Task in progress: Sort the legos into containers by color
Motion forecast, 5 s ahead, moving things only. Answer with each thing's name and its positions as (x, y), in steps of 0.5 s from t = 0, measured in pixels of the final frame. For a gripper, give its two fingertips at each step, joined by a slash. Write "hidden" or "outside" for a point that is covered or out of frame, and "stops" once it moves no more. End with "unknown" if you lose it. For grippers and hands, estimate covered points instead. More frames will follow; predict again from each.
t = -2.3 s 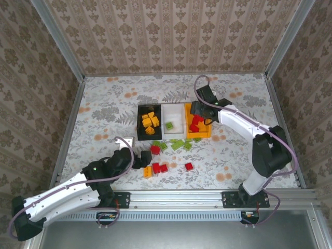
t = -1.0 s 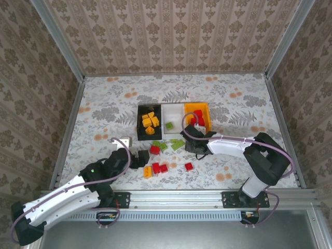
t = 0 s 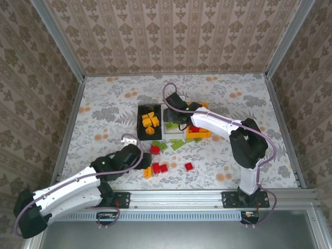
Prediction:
orange lego brick: (148, 172) (148, 172) hidden hidden hidden hidden (156, 128) stops
red square lego: (189, 167) (189, 167) (189, 167) (189, 167) (189, 167) (189, 167) (189, 167) (189, 167) hidden (197, 125) hidden
robot's left gripper: (129, 154)/(147, 156) (138, 162)/(153, 165) (143, 168)/(153, 170) (143, 169)/(148, 170) (141, 127)/(147, 127) (144, 114)/(153, 115) (146, 116)/(164, 120) (134, 150)/(152, 152) (132, 151)/(149, 151) (132, 151)/(149, 151) (133, 153)/(150, 153)
robot's right gripper: (168, 116)/(180, 117) (172, 119)/(187, 120) (178, 118)/(193, 120) (182, 118)/(196, 120) (186, 124)/(200, 127) (190, 129)/(204, 132) (186, 143)/(201, 143) (183, 168)/(195, 164) (188, 164)/(194, 162) (194, 118)/(200, 119) (190, 113)/(204, 115)

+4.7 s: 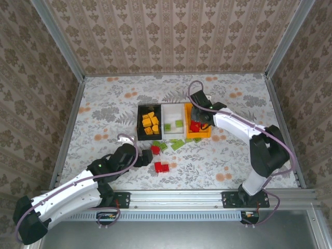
red square lego: (197, 125) hidden hidden hidden hidden hidden hidden hidden (200, 119) stops
red lego brick: (158, 167) hidden (165, 167) (165, 167) (165, 166) (168, 167) (173, 161) (179, 144) (185, 128) (193, 121) (203, 121)
red square lego: (165, 168) (168, 168) (172, 168) stops
robot's left gripper: (131, 152)/(149, 152) (138, 157)/(154, 159) (150, 160)/(165, 164) (156, 159)/(170, 164) (158, 164)/(166, 168) (160, 162)/(170, 167) (159, 164)/(167, 168) (160, 165)/(165, 168) (173, 138)/(179, 140) (189, 114)/(194, 116) (190, 107)/(200, 110)
robot's right gripper: (195, 115)/(202, 116) (189, 114)/(204, 116) (192, 122)/(206, 124) (192, 121)/(206, 123) (192, 121)/(207, 123) (192, 121)/(207, 123) (193, 120)/(208, 123) (197, 121)/(211, 124) (206, 129)/(220, 133) (208, 133)/(222, 137) (202, 138)/(217, 141)

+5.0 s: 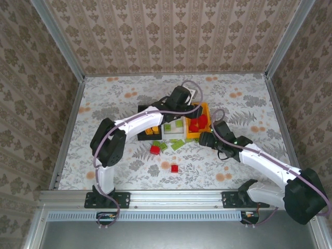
red square lego: (174, 169) (174, 169) hidden hidden (197, 125) hidden hidden (191, 116) (191, 116) hidden hidden
chunky red lego: (155, 150) (155, 150) (155, 150) (155, 150) (155, 150) (155, 150) hidden hidden (181, 122) (187, 121) (195, 121)
robot's left gripper: (190, 107)/(200, 110) (160, 120)/(177, 124) (126, 143)/(144, 143) (131, 147)/(149, 148) (137, 147)/(155, 150) (141, 146)/(157, 150) (147, 147)/(161, 152) (153, 149)/(159, 151) (170, 129)/(177, 132) (193, 109)/(200, 111) (186, 108)/(201, 112)
robot's right gripper: (203, 138)/(217, 141) (178, 161)/(192, 156) (170, 170)/(181, 163) (179, 160)/(185, 158) (194, 118)/(200, 119) (189, 113)/(203, 115) (192, 118)/(207, 120) (193, 116)/(208, 118) (203, 126)/(218, 130) (209, 131)/(223, 135) (205, 133)/(219, 136)

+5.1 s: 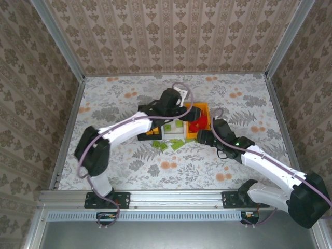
green square lego: (163, 147) (163, 147) hidden hidden hidden (175, 129) (178, 129) stops
robot's left gripper: (182, 107)/(198, 112) (138, 132)/(155, 134) (123, 148)/(140, 147) (123, 148)/(140, 147) (127, 147)/(145, 149) (138, 144)/(152, 148) (148, 143)/(160, 148) (155, 145)/(160, 147) (160, 139)/(165, 142) (172, 111)/(177, 112) (167, 110)/(184, 113)
robot's right gripper: (200, 134)/(215, 136) (168, 148)/(180, 144) (159, 149)/(169, 145) (161, 148)/(166, 145) (167, 129)/(172, 128) (168, 121)/(181, 120) (172, 120)/(187, 119) (176, 117)/(191, 117) (187, 126)/(202, 127) (191, 140)/(205, 140) (180, 147)/(194, 145)

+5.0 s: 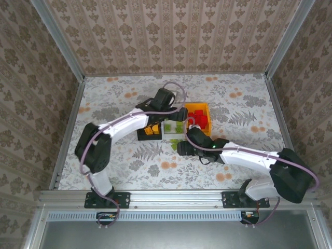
long green lego plate: (178, 145) hidden hidden (176, 157) (178, 157) hidden (180, 157) (177, 145) (173, 129) (172, 123) (171, 122)
robot's left gripper: (167, 110)/(184, 113) (140, 122)/(158, 124) (130, 133)/(148, 133) (147, 141)/(164, 148) (168, 151)/(179, 163) (174, 155)/(181, 163) (177, 157)/(180, 162) (174, 151)/(177, 155) (173, 116)/(180, 119) (162, 116)/(178, 120) (144, 145)/(158, 146)
robot's right gripper: (180, 147)/(194, 145) (167, 147)/(180, 143) (162, 154)/(175, 150) (174, 154)/(187, 150) (191, 147)/(205, 146) (194, 145)/(209, 144) (196, 144)/(210, 144) (198, 143)/(213, 143) (198, 142)/(213, 142) (198, 137)/(213, 139) (195, 135)/(209, 138)

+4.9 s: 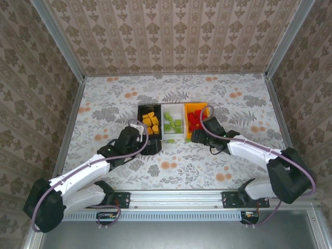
black bin: (149, 122) (149, 120) (147, 116) stops
white bin: (173, 121) (172, 119) (171, 115) stops
orange bin: (198, 120) (196, 117) (194, 114) stops
green square lego: (167, 127) (166, 125) (165, 122) (164, 121) stops
orange lego brick: (156, 129) (155, 127) (153, 123) stops
orange square lego: (148, 131) (148, 129) (147, 125) stops
green square lego: (178, 129) (177, 127) (176, 123) (175, 122) (175, 122) (175, 122) hidden hidden hidden hidden (176, 123)
green lego brick: (167, 116) (166, 114) (165, 111) stops
long green lego plate: (172, 122) (170, 120) (169, 118) (169, 117) (169, 117) (169, 117) hidden hidden hidden hidden (169, 116)
small green lego: hidden (197, 139) (197, 139) hidden hidden hidden hidden hidden hidden hidden (170, 122)
robot's left gripper: (144, 143)/(159, 143) (144, 143)/(156, 141) (144, 134)/(157, 132) (147, 133)/(161, 135) (141, 139)/(156, 139) (139, 141)/(155, 142) (139, 142)/(154, 142) (138, 142)/(154, 142) (138, 146)/(154, 146) (136, 142)/(152, 142) (135, 143)/(151, 143)
robot's right gripper: (195, 136)/(210, 138) (193, 132)/(207, 135) (190, 127)/(203, 129) (197, 136)/(208, 138) (201, 138)/(207, 139) (203, 138)/(213, 139) (198, 140)/(209, 142) (197, 136)/(203, 137) (168, 116)/(175, 115) (168, 116)/(181, 115) (184, 139)/(198, 138)

